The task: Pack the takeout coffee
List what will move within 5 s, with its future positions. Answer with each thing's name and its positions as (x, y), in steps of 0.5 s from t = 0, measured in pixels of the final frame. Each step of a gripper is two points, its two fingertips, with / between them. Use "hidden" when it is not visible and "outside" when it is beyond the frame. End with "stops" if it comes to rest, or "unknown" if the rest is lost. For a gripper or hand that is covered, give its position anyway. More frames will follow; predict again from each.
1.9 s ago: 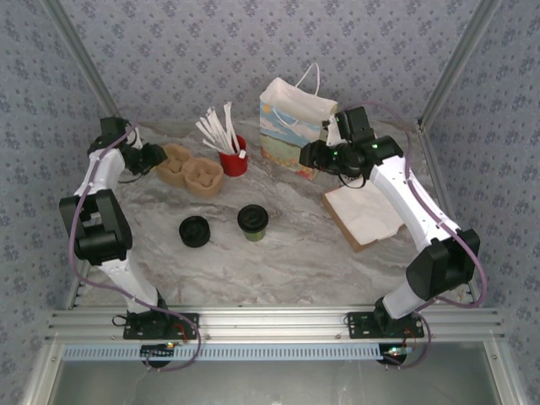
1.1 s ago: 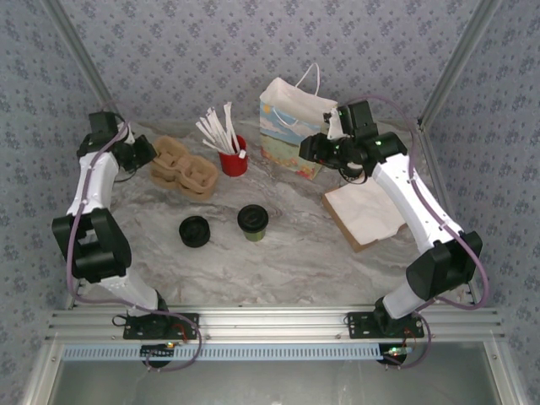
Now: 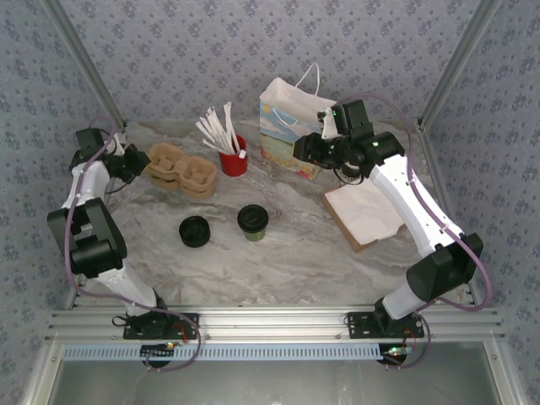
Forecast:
brown pulp cup carrier: (182, 166) (181, 163) (180, 164) (178, 162) (189, 142) (217, 144) (235, 147) (246, 149) stops
robot's left gripper: (150, 162)/(150, 162) (149, 160)/(149, 159) (150, 163)/(150, 163) (147, 159)/(147, 159) (143, 135)/(144, 134) (185, 145)/(185, 145) (189, 147)/(196, 140) (175, 141)/(192, 138) (236, 161)/(256, 167) (235, 153)/(254, 159) (241, 154)/(255, 159)
robot's right gripper: (294, 153)/(305, 157) (237, 178)/(247, 181) (209, 173)/(217, 176) (205, 171)/(215, 175) (230, 150)/(240, 152) (254, 167)/(261, 169) (266, 161)/(268, 161) (284, 165)/(286, 165) (280, 166)/(282, 167) (278, 168)/(280, 168) (275, 168)/(281, 169)

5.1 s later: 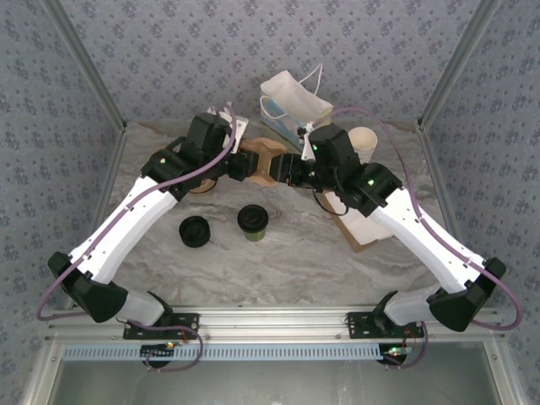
brown pulp cup carrier: (246, 153) (235, 153) (227, 156) (223, 148) (231, 128) (253, 114) (274, 128) (267, 136) (254, 144) (240, 154) (248, 138)
printed paper bag with handles: (295, 124) (295, 124) (295, 124) (295, 124) (290, 137) (280, 166) (282, 181) (286, 186) stops
robot's left gripper: (241, 154)/(255, 159) (227, 149)/(241, 152) (219, 155)/(233, 158) (214, 155)/(228, 157) (221, 118)/(237, 121) (243, 112)/(258, 117) (267, 126)/(281, 130) (258, 140)/(272, 144) (230, 152)/(245, 157) (230, 150)/(245, 156) (239, 135)/(253, 141)
robot's right gripper: (272, 167)/(284, 169) (335, 100)/(351, 109) (318, 113)/(331, 122) (317, 113)/(321, 116) (312, 118)/(312, 119) (311, 140)/(312, 140) (319, 161)/(319, 162) (318, 161)/(328, 167) (326, 159)/(337, 165) (317, 152)/(333, 155) (297, 147)/(313, 144)

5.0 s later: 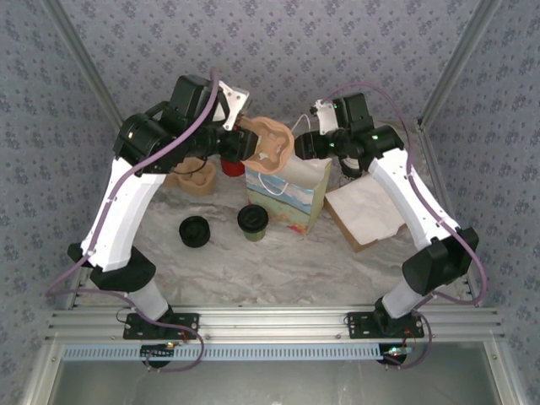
brown pulp cup carrier: (248, 138) (263, 137) (271, 139) (278, 143) (282, 147) (286, 150) (284, 150) (285, 153) (286, 156) (283, 154) (279, 151)
robot's left gripper: (238, 135)/(253, 141) (254, 137)/(267, 142) (258, 137)/(271, 142) (270, 145)/(282, 150) (274, 150)/(287, 155) (276, 151)/(288, 156) (275, 152)/(287, 156) (277, 155)/(289, 159) (281, 158)/(292, 162) (277, 156)/(289, 161) (270, 152)/(281, 157)
robot's right gripper: (297, 147)/(313, 144) (296, 144)/(303, 143) (301, 137)/(316, 137) (315, 131)/(330, 132) (310, 133)/(324, 135) (302, 136)/(315, 138) (302, 139)/(307, 139) (302, 138)/(303, 138) stops

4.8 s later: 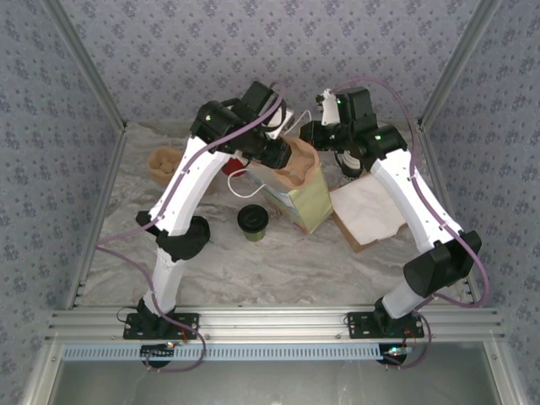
brown pulp cup carrier: (280, 151) (277, 152) (274, 153) (274, 155) (275, 157) (278, 160) (284, 163) (287, 164) (287, 167) (286, 166) (285, 161)
robot's left gripper: (271, 154)/(283, 158) (263, 148)/(275, 153) (264, 151)/(274, 156) (262, 172)/(271, 177) (267, 161)/(275, 165) (271, 162)/(278, 167) (280, 166)/(287, 172) (281, 165)/(287, 170) (283, 169)/(290, 175) (284, 166)/(290, 172) (284, 162)/(290, 168)
robot's right gripper: (300, 135)/(301, 135) (300, 139)/(301, 139) (301, 139)/(302, 139) (300, 140)/(301, 140) (299, 141)/(300, 141) (303, 140)/(303, 141) (308, 142)/(309, 142) (308, 142)/(309, 142) (310, 142)/(311, 143) stops

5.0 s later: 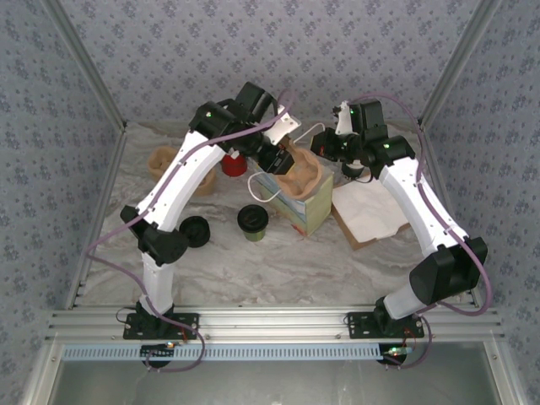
printed paper bag with handles: (294, 187) (291, 190) (293, 193) (295, 196) (296, 200) (297, 202) (295, 206) (295, 210) (297, 211) (299, 210) (301, 210)
robot's right gripper: (311, 146)/(312, 146) (309, 147)/(310, 147) (305, 149)/(306, 149) (305, 150)/(306, 150) (309, 153)/(310, 153) (311, 155)/(311, 155) (316, 156)/(317, 157) (317, 158)/(317, 159) (320, 155)/(321, 155) (323, 154)/(334, 158) (330, 154)/(342, 160)

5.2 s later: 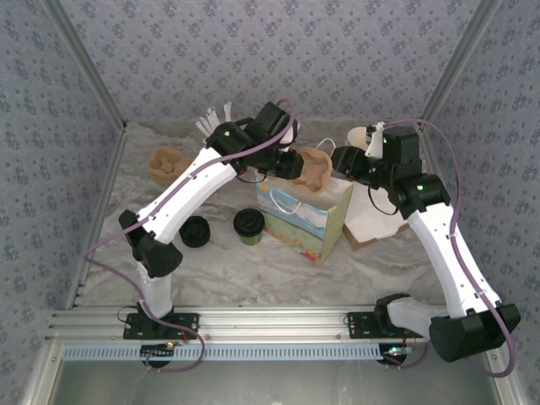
brown pulp cup carrier: (293, 163) (296, 171) (301, 176) (305, 181) (307, 189) (305, 188) (307, 192) (309, 197) (308, 200) (311, 205) (310, 207)
printed paper bag with handles: (303, 212) (304, 214) (306, 216) (306, 217) (306, 219) (307, 218) (310, 217) (309, 221) stops
robot's left gripper: (288, 168)/(297, 170) (291, 176)/(299, 179) (294, 178)/(302, 181) (298, 181)/(307, 184) (296, 190)/(306, 193) (295, 188)/(304, 192) (297, 193)/(306, 197) (299, 198)/(307, 203) (297, 199)/(305, 204) (300, 208)/(308, 214) (298, 211)/(307, 217)
robot's right gripper: (331, 157)/(342, 163) (333, 159)/(345, 166) (337, 149)/(352, 157) (332, 157)/(343, 162) (335, 161)/(336, 161) (338, 160)/(339, 160) (339, 168)/(340, 168) (340, 168)/(340, 168) (340, 166)/(340, 166) (338, 171)/(338, 171) (344, 174)/(344, 174)

